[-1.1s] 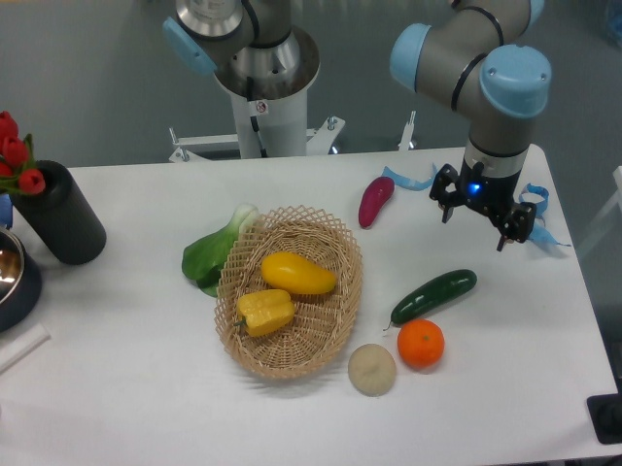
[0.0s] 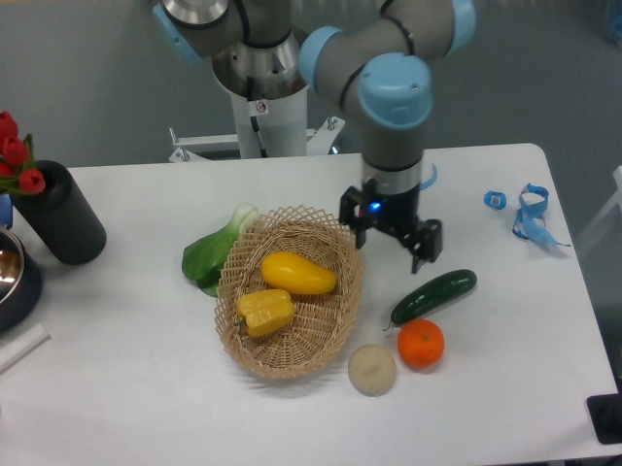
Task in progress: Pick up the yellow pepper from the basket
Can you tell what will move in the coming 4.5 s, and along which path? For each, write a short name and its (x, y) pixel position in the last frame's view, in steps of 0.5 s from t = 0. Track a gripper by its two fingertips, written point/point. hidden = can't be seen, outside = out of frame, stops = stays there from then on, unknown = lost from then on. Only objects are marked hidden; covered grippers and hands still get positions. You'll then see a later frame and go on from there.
yellow bell pepper: (265, 313) (265, 313) (265, 313) (265, 313) (265, 313) (264, 315) (285, 310) (339, 294) (393, 282) (448, 271)
gripper: (405, 268)/(354, 246) (342, 317)/(299, 286) (282, 325)/(248, 288) (281, 324)/(247, 288) (282, 327)/(249, 290) (278, 327)/(253, 298) (273, 313)/(267, 307) (347, 293)/(338, 288) (421, 286)/(410, 282) (466, 270)/(456, 266)

